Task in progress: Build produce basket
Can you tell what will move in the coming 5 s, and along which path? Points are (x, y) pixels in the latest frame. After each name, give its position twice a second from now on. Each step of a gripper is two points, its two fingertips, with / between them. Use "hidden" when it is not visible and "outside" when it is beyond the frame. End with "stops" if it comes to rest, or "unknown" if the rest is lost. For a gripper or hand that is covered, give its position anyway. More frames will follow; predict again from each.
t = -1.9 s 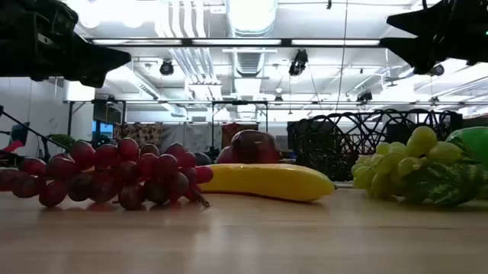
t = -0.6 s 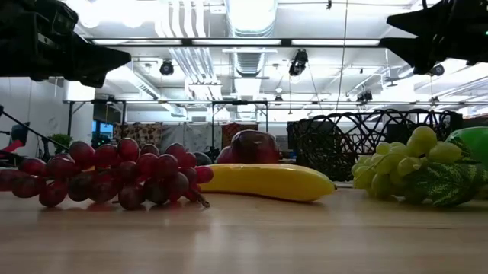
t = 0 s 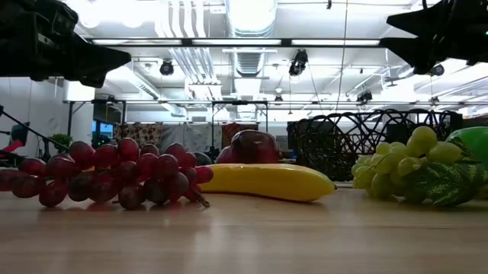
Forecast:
robot's left gripper: (132, 69)/(132, 69) (132, 69)/(132, 69) (132, 69)/(132, 69) (132, 69)/(132, 69) (131, 37)/(131, 37) (127, 2)/(127, 1) outside outside outside (229, 62)/(229, 62) (185, 107)/(186, 106)
robot's right gripper: (384, 33)/(379, 48) (384, 33)/(379, 48) (384, 33)/(379, 48) (384, 33)/(379, 48) (385, 29)/(378, 51) (385, 28)/(378, 52) (385, 28)/(378, 52) (385, 27)/(379, 52) (385, 28)/(378, 52) (387, 24)/(378, 48) (390, 18)/(379, 44)

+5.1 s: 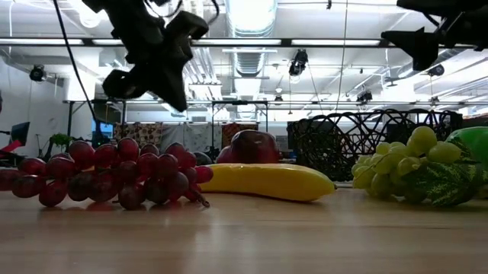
dark avocado: (199, 164) (199, 164) (199, 164) (199, 164) (199, 164) (198, 164) (197, 164) (221, 124) (279, 76) (334, 42) (350, 66)
robot's left gripper: (181, 112)/(181, 111) (200, 100)/(200, 100) (195, 115)/(193, 113) (205, 126)/(197, 129) (201, 146)/(193, 153) (201, 158)/(194, 166) (200, 160)/(193, 167) (228, 112)/(228, 117) (291, 35)/(299, 28) (326, 38)/(338, 30) (342, 71)/(357, 65)
robot's right gripper: (391, 19)/(379, 44) (391, 21)/(379, 45) (391, 21)/(379, 45) (390, 24)/(379, 48) (390, 24)/(379, 48) (390, 25)/(379, 48) (390, 25)/(379, 48) (390, 25)/(379, 48) (405, 5)/(386, 31) outside/(395, 3) outside/(394, 6)

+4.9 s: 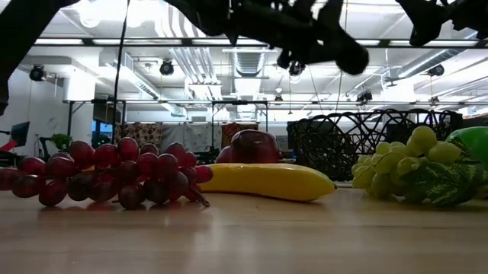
dark avocado: (352, 59) (342, 97) (332, 105) (323, 114) (320, 126) (323, 158) stops
robot's left gripper: (342, 58)/(356, 51) (328, 93)/(344, 91) (307, 106)/(324, 107) (307, 108)/(323, 110) (307, 109)/(328, 110) (309, 104)/(331, 104) (317, 72)/(339, 70) (328, 19)/(349, 15) (316, 15)/(334, 12) (274, 18)/(287, 10) (244, 25)/(252, 17)
robot's right gripper: outside/(394, 5) outside/(394, 6) outside/(394, 7) outside/(394, 8) outside/(394, 8) outside/(395, 8) outside/(394, 10) outside/(393, 13) outside/(391, 18) (400, 18)/(380, 35) (373, 25)/(359, 40)

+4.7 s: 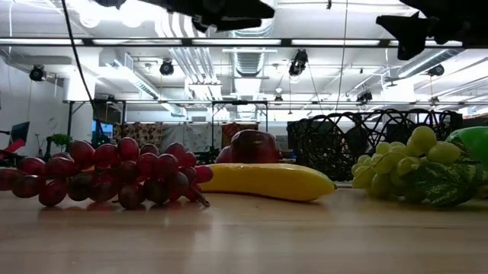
robot's left gripper: (259, 22)/(270, 15) (241, 28)/(249, 21) (239, 27)/(247, 22) (228, 17)/(235, 14) (198, 13)/(204, 9) (186, 13)/(193, 10) (182, 6)/(188, 2) (176, 4)/outside (174, 7)/(179, 2) stops
robot's right gripper: (388, 17)/(371, 34) (366, 25)/(354, 41) (353, 24)/(341, 39) (324, 11)/(316, 26) (283, 30)/(285, 41) (248, 58)/(258, 67) (229, 96)/(248, 100) (215, 128)/(234, 127) (215, 145)/(235, 141) (218, 149)/(238, 143) (221, 159)/(242, 152)

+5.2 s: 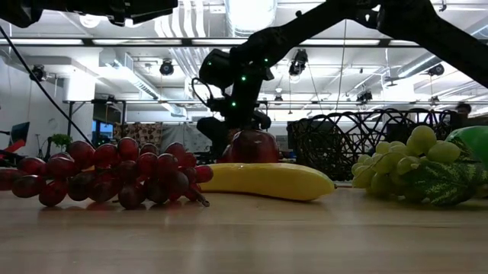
red pomegranate: (232, 161) (227, 148) (242, 75) (289, 39) (326, 11) (331, 9) (337, 6) (339, 2) (337, 4) (334, 4) (332, 5)
robot's left gripper: (174, 9)/(178, 4) (174, 9)/(178, 4) (174, 9)/(178, 4) outside outside (268, 2)/outside (309, 15)/outside (313, 11)/outside (312, 15)/outside (311, 13)/outside (313, 11)/outside
robot's right gripper: (222, 159)/(241, 153) (220, 139)/(237, 135) (235, 60)/(250, 63) (290, 20)/(298, 32) outside/(332, 7) outside/(341, 4) outside/(340, 1) outside outside outside outside/(334, 0)

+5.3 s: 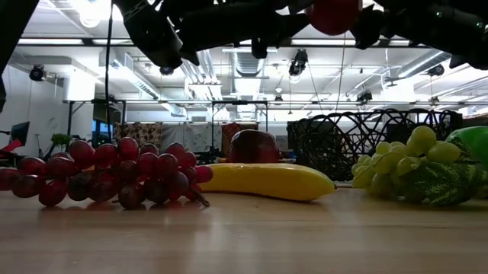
red pomegranate: (333, 9) (329, 38) (327, 54) stops
robot's left gripper: (314, 14)/outside (310, 35)/(324, 18) (308, 54)/(321, 43) (310, 48)/(324, 37) (309, 44)/(324, 33) (308, 47)/(323, 37) (308, 46)/(323, 36) (308, 43)/(323, 33) (307, 42)/(322, 32) (308, 42)/(322, 32) (307, 37)/(324, 23)
robot's right gripper: outside/(331, 7) outside/(327, 20) (317, 12)/(308, 33) (312, 22)/(309, 30) (311, 23)/(310, 23) (311, 19)/(309, 25) (319, 9)/(314, 23) (321, 21)/(317, 30) (320, 26)/(319, 26) (320, 27)/(320, 27) (320, 33)/(320, 33)

